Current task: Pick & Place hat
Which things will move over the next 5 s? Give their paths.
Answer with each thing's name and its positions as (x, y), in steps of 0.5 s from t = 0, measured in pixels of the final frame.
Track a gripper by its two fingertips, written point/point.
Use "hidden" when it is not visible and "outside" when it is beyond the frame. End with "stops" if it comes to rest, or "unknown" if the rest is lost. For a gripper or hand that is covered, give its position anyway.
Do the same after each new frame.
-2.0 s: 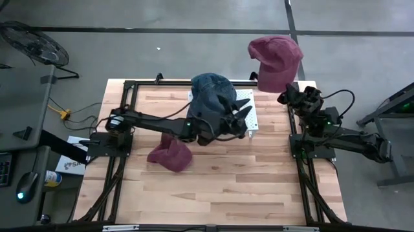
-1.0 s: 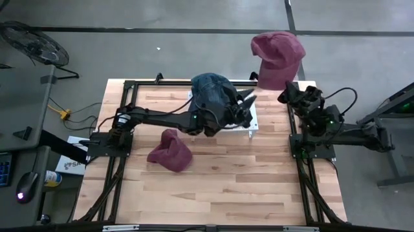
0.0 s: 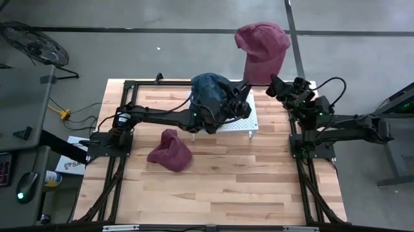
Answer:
maroon baseball cap: (263, 52) (263, 54) (264, 56) (263, 56) (258, 52) (252, 47) (250, 57) (243, 79) (239, 91) (239, 97) (240, 102)
robot's left gripper: (248, 79)/(251, 85) (249, 80)/(251, 85) (250, 82)/(250, 82) (250, 81)/(250, 81) (248, 78)/(248, 78) (241, 67)/(241, 67) (241, 73)/(241, 73) (240, 99)/(240, 99) (236, 108)/(236, 108) (235, 116)/(235, 116) (236, 123)/(236, 123)
robot's right gripper: (271, 76)/(271, 75) (269, 77)/(269, 77) (269, 77)/(269, 77) (268, 80)/(266, 79) (262, 87)/(258, 84) (255, 100)/(252, 96) (273, 93)/(273, 89) (279, 88)/(280, 84) (290, 85)/(293, 80) (292, 91)/(295, 86) (289, 98)/(293, 92)

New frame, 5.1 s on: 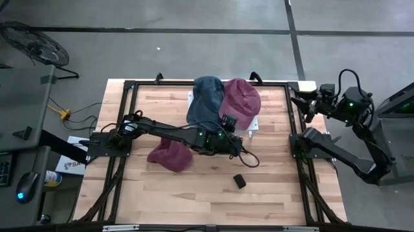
maroon baseball cap: (240, 103) (243, 110) stops
robot's left gripper: (234, 124)/(234, 125) (231, 133)/(231, 135) (231, 129)/(230, 130) (231, 126)/(230, 130) (231, 122)/(229, 128) (219, 118)/(218, 125) (204, 150)/(205, 159) (200, 175)/(202, 183) (197, 176)/(201, 182) (195, 173)/(200, 178) (194, 176)/(199, 182)
robot's right gripper: (289, 98)/(293, 92) (289, 100)/(292, 94) (289, 100)/(292, 95) (289, 100)/(292, 95) (288, 101)/(292, 96) (288, 103)/(291, 98) (288, 104)/(291, 98) (287, 106)/(290, 99) stops

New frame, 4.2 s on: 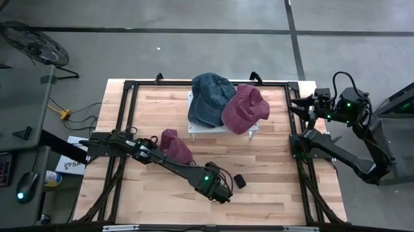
robot's left gripper: (197, 174)/(202, 180) (195, 173)/(200, 179) (194, 176)/(199, 181) (195, 175)/(201, 180) (198, 172)/(203, 177) (199, 171)/(204, 176) (200, 174)/(201, 175) (199, 175)/(201, 177) (197, 172)/(203, 179) (221, 170)/(226, 179) (258, 144)/(261, 155)

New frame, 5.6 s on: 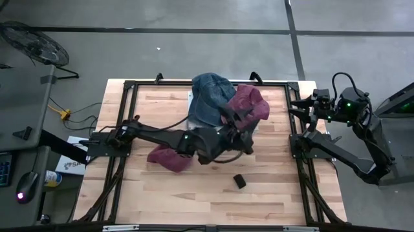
robot's left gripper: (254, 107)/(260, 118) (257, 100)/(267, 113) (260, 131)/(266, 145) (234, 149)/(241, 160) (231, 161)/(239, 170) (261, 189)/(266, 201) (208, 199)/(216, 205) (188, 181)/(196, 187) (181, 192)/(191, 194) (192, 185)/(200, 186) (195, 170)/(203, 176)

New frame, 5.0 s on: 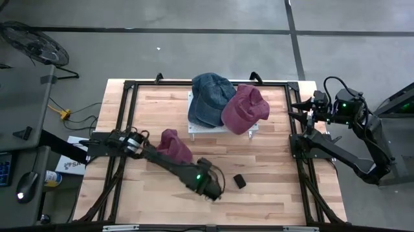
robot's left gripper: (195, 170)/(203, 176) (189, 168)/(196, 173) (185, 163)/(191, 169) (185, 162)/(191, 168) (181, 162)/(186, 168) (182, 164)/(185, 168) (189, 168)/(189, 168) (225, 164)/(225, 164) (264, 191)/(264, 191) (263, 196)/(263, 196) (231, 186)/(231, 186)

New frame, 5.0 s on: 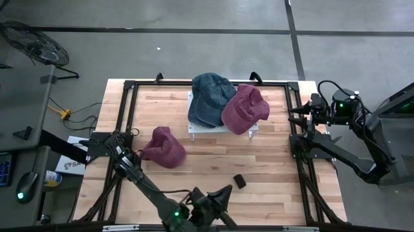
maroon baseball cap: (164, 149) (164, 149) (164, 149) (164, 149) (164, 149) (164, 149) (164, 149) (163, 148) (163, 148) (164, 152) (170, 155)
robot's left gripper: (231, 186)/(231, 186) (230, 182)/(230, 182) (220, 178)/(220, 178) (212, 154)/(212, 154) (180, 97)/(180, 97) (172, 89)/(172, 89) (171, 89)/(171, 89) (167, 84)/(167, 84) stops
robot's right gripper: (287, 119)/(288, 111) (287, 120)/(288, 113) (286, 121)/(285, 112) (271, 116)/(269, 107) (237, 131)/(235, 121) (211, 155)/(207, 146) (195, 166)/(191, 159) (184, 166)/(180, 160) (180, 156)/(176, 150) (179, 157)/(179, 156) (185, 156)/(185, 156)

